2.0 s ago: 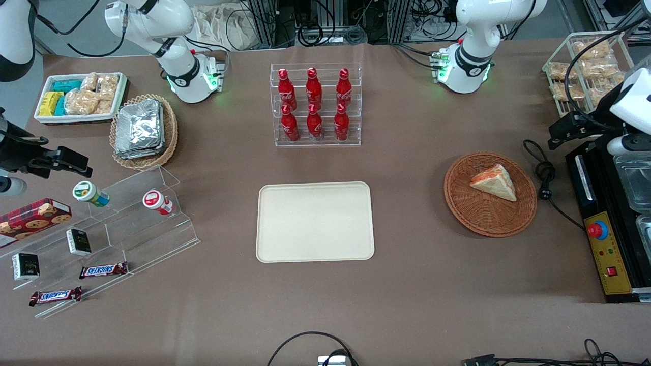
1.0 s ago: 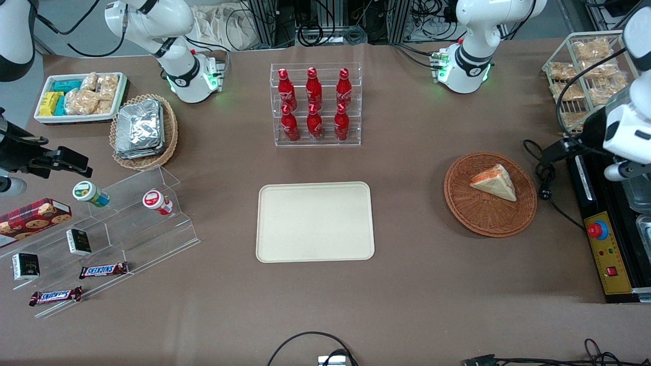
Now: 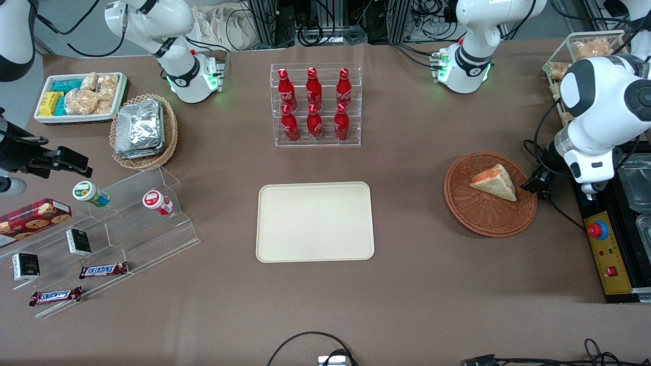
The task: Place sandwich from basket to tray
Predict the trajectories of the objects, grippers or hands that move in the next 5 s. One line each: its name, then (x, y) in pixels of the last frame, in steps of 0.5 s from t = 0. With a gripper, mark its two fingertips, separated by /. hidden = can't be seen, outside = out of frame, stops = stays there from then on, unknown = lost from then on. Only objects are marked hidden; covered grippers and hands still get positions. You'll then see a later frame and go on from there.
triangular sandwich: (495, 182) (495, 182) (495, 182) (495, 182) (495, 182) (495, 182) (495, 182) (495, 182) (496, 182) (498, 180) (509, 181)
gripper: (524, 187)/(539, 163) (513, 187)/(524, 162) (505, 186)/(514, 163) (511, 185)/(517, 162) (510, 187)/(515, 163) (505, 188)/(510, 164) (498, 190)/(503, 167) (494, 187)/(497, 173) (494, 183)/(496, 177) (496, 180)/(499, 174) (509, 177)/(515, 171)

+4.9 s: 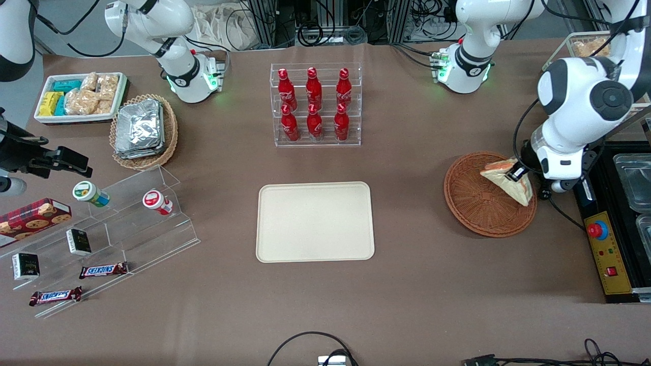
triangular sandwich: (510, 180) (502, 187) (474, 191) (450, 198) (428, 206) (398, 213) (378, 220) (360, 220) (350, 218) stops
gripper: (508, 177)/(513, 171) (499, 180)/(507, 176) (471, 181)/(480, 178) (447, 186)/(458, 185) (424, 189)/(435, 189) (394, 195)/(405, 195) (375, 204)/(385, 205) (355, 201)/(364, 202) (348, 205)/(357, 205) (346, 207)/(356, 207) (342, 206)/(357, 206)

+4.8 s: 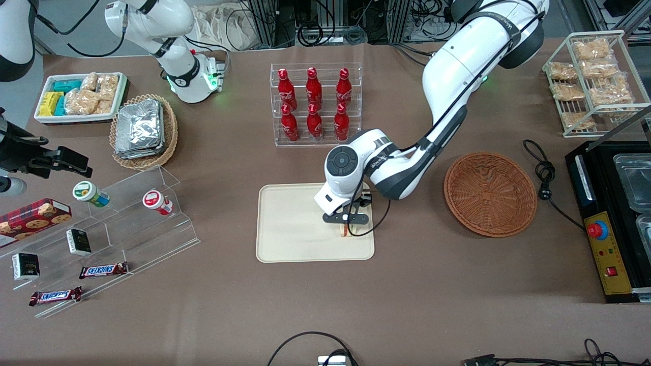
gripper: (344, 206)/(355, 207) (337, 205)/(362, 206) (335, 211)/(363, 211) (348, 222)/(379, 218) (380, 237)/(413, 228) (445, 254)/(478, 237) (481, 258)/(513, 238) (516, 242)/(552, 226) (543, 215)/(584, 204) (558, 167)/(603, 161) (552, 144)/(596, 141)

